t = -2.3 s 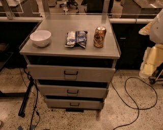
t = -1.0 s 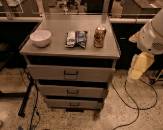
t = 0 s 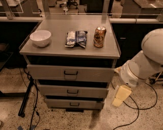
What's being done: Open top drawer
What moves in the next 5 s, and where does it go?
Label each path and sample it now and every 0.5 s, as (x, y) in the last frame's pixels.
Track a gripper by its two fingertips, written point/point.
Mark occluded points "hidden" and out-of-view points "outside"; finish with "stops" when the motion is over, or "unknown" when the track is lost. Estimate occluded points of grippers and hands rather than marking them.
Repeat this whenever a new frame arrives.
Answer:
grey top drawer: (71, 70) (71, 70) (71, 70) (71, 70) (71, 70) (71, 70) (71, 70) (71, 70) (71, 71) (71, 74) (70, 74)
robot gripper with yellow fingers: (115, 70)/(115, 106) (112, 70)/(111, 105) (103, 70)/(99, 102) (103, 71)/(98, 103) (100, 70)/(94, 100) (97, 68)/(90, 96) (95, 67)/(89, 93) (94, 66)/(89, 91) (96, 69)/(91, 96) (99, 72)/(94, 101) (101, 72)/(95, 102)

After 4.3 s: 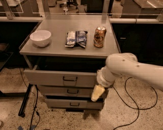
grey top drawer: (71, 73) (70, 74) (70, 74) (70, 74) (70, 74) (70, 75) (70, 75) (70, 76) (69, 79) (69, 84) (68, 85)
robot gripper with yellow fingers: (98, 72)/(93, 100) (100, 72)/(95, 101) (102, 73)/(96, 103) (102, 72)/(96, 103) (99, 70)/(93, 99) (97, 71)/(92, 101) (96, 73)/(91, 102) (97, 75)/(93, 104) (101, 79)/(98, 111) (107, 84)/(103, 116) (108, 85)/(105, 118)

